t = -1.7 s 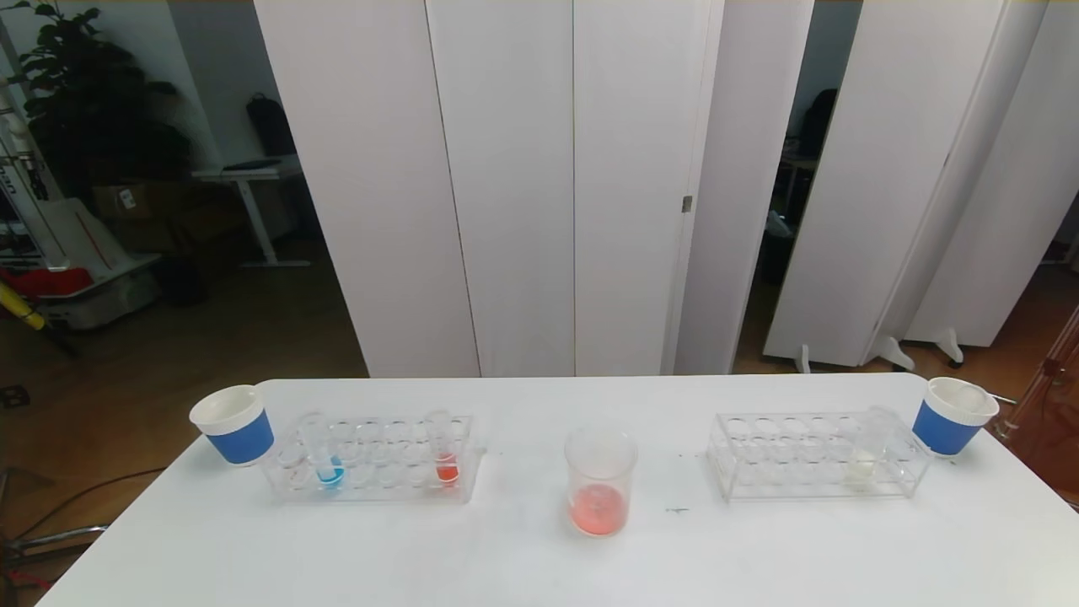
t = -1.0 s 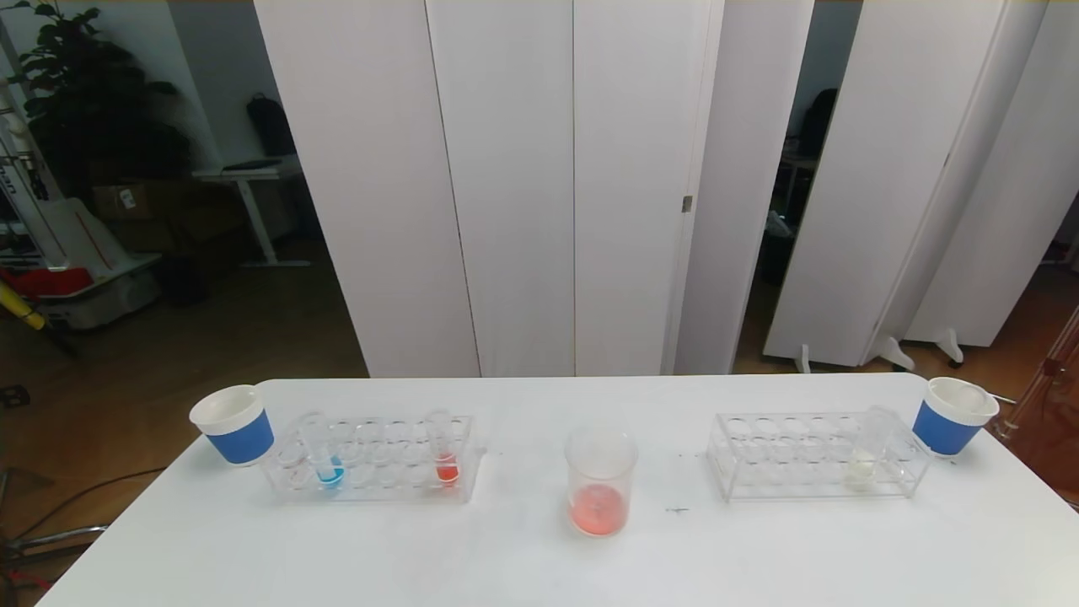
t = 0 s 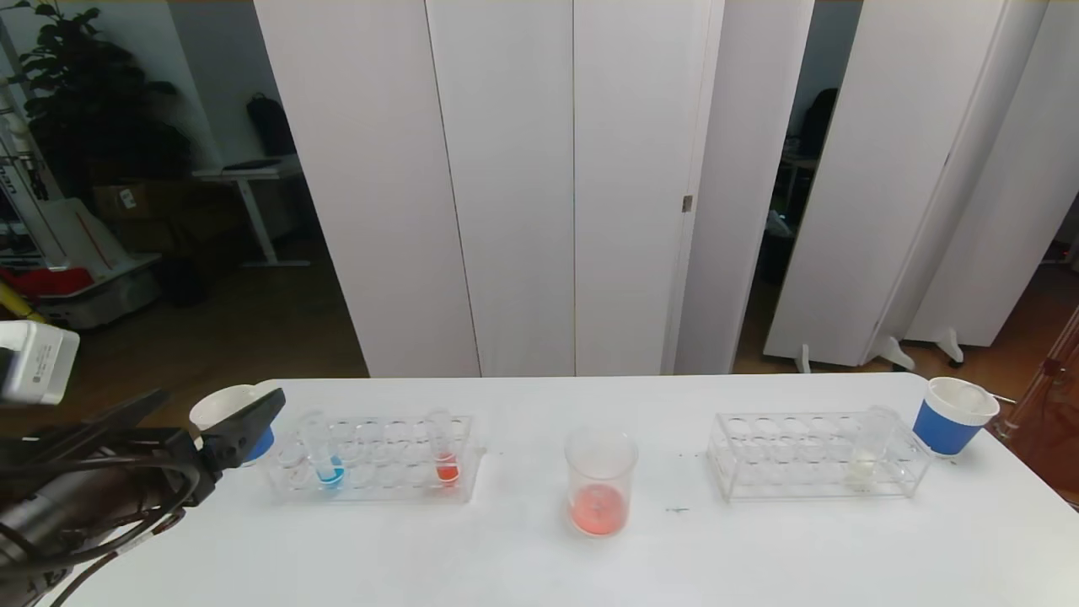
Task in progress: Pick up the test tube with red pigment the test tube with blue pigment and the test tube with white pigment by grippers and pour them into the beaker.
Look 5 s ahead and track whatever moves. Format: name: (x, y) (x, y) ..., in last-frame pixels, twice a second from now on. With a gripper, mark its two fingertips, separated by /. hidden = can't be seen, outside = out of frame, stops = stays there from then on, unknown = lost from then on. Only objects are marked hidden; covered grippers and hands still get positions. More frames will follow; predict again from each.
left gripper: (167, 393)/(283, 391) (225, 417)/(325, 418) (251, 422)/(344, 423) (269, 423)/(357, 423) (274, 423)/(359, 421) (275, 420)/(358, 417) (280, 417)/(354, 414) (291, 419)/(345, 416) stops

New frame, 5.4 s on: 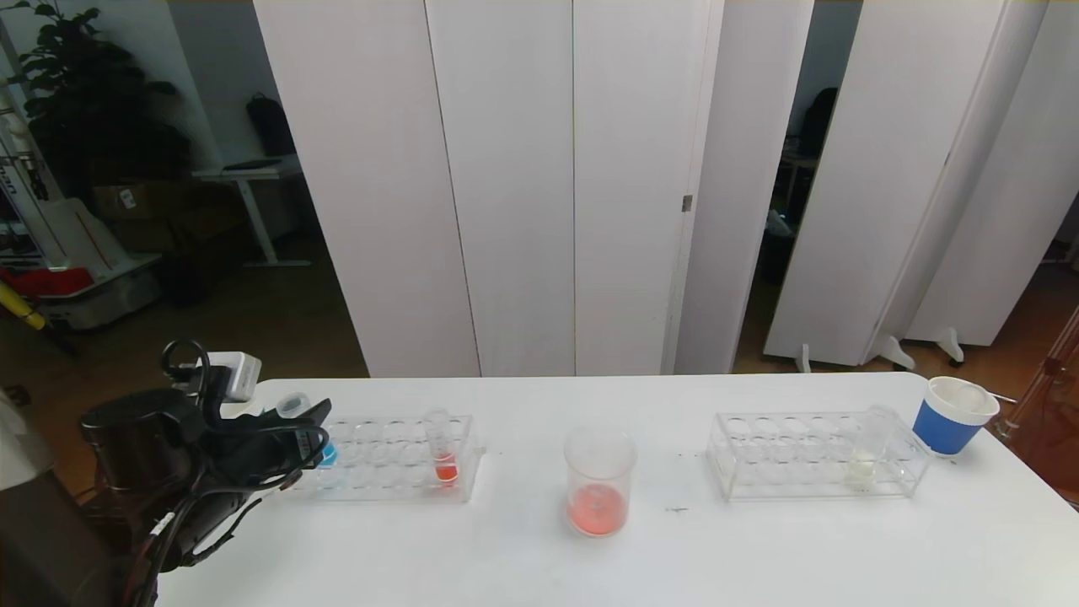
test tube with blue pigment: (310, 432) (300, 408) (286, 375) (284, 342) (338, 331) (402, 329) (465, 338) (511, 348) (550, 356) (568, 358) (578, 362)
left gripper: (288, 405)/(330, 400) (279, 382)/(324, 377) (265, 346)/(315, 343) (265, 305)/(318, 307) (336, 286)/(375, 298) (410, 282)/(440, 301) (476, 294)/(504, 318) (525, 308)/(549, 336) (568, 323)/(587, 354) (590, 334)/(604, 370) (599, 334)/(612, 369)

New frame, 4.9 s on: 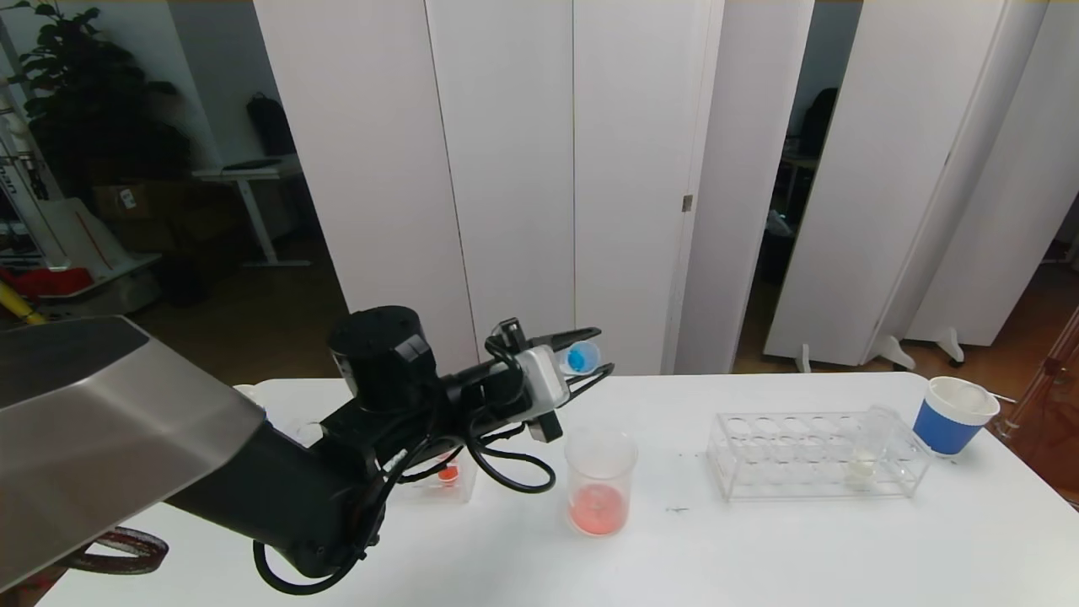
test tube with blue pigment: (578, 359) (577, 369) (574, 371) (572, 372) (573, 360) (570, 357) (570, 352) (570, 346) stops
left gripper: (600, 330)/(614, 366) (597, 345)/(607, 379) (596, 349)/(605, 381) (595, 352)/(604, 382) (598, 344)/(605, 374) (595, 342)/(600, 371) (597, 337)/(602, 366) (597, 330)/(602, 359) stops

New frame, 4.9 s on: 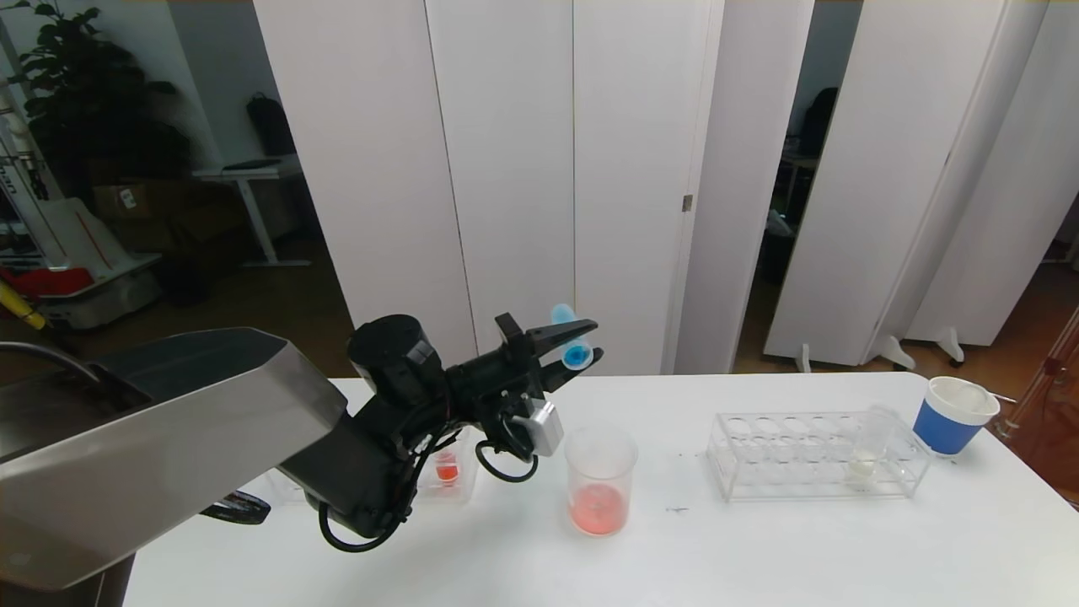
left gripper: (597, 324)/(604, 352) (598, 324)/(604, 352) (603, 324)/(608, 351) (613, 324)/(618, 351) (616, 325)/(620, 352) (617, 325)/(620, 352) (617, 322)/(621, 349) (618, 319)/(622, 346) (619, 319)/(622, 346) (616, 316)/(620, 344) (593, 301)/(600, 330)

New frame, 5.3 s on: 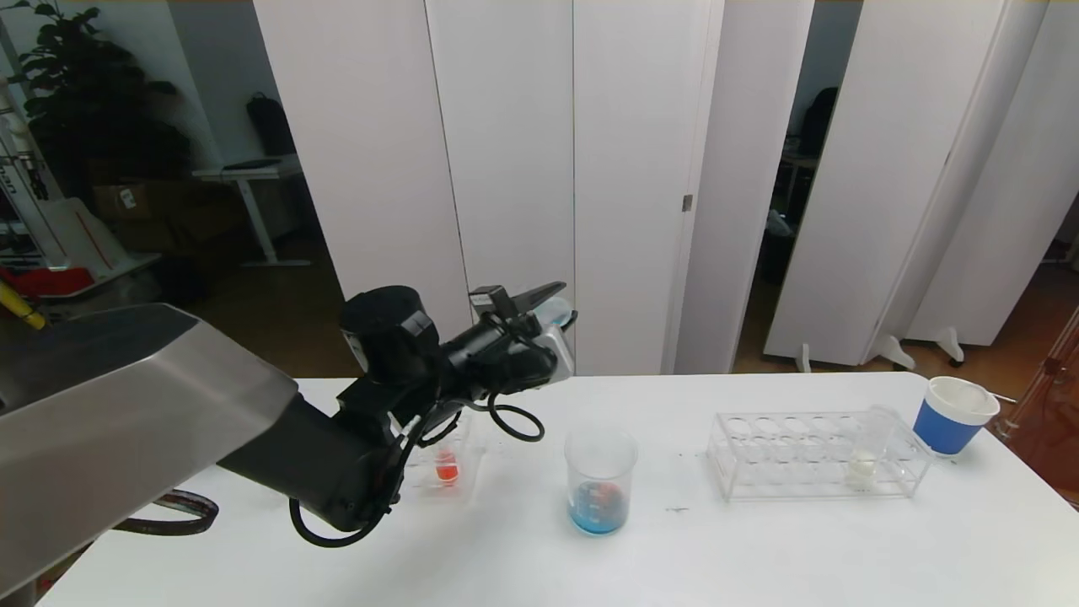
test tube with blue pigment: (550, 314) (504, 292) (443, 293) (382, 297) (267, 306) (207, 301) (208, 324) (222, 355) (235, 383) (241, 401) (246, 417)
left gripper: (565, 285)/(577, 314) (500, 263)/(526, 282) (432, 260)/(465, 272) (364, 258)/(402, 264) (252, 268)/(290, 272) (198, 274)/(235, 275) (198, 300)/(235, 300) (210, 332)/(245, 332) (220, 361)/(256, 361) (213, 376)/(269, 374) (207, 389)/(279, 385)

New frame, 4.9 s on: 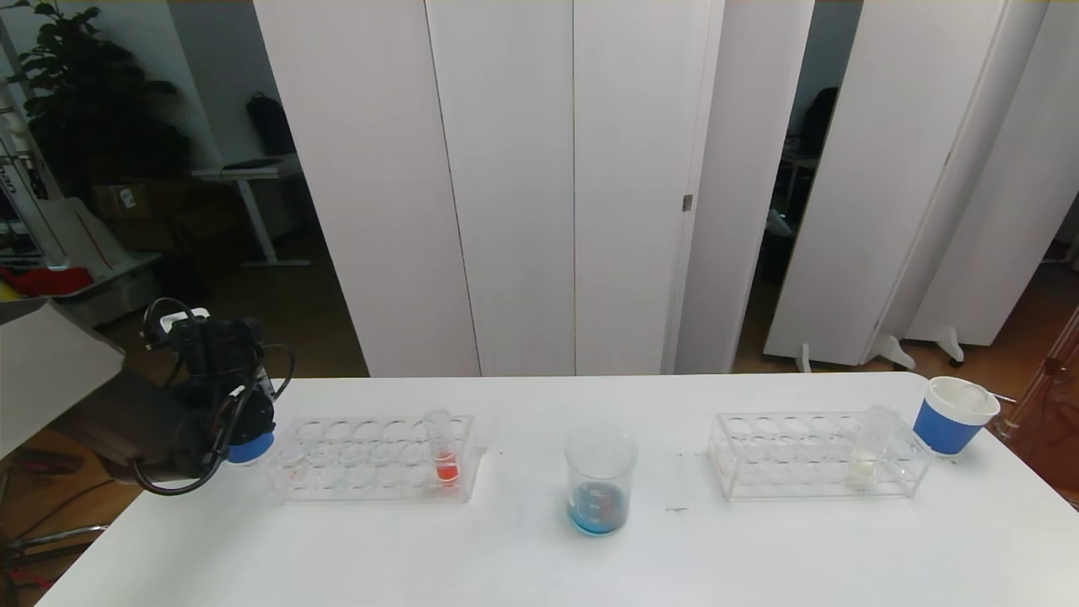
left gripper: (207, 390)/(280, 386) (201, 382)/(276, 377) (183, 361)/(262, 357) (111, 340)/(203, 338) outside outside outside outside outside outside outside

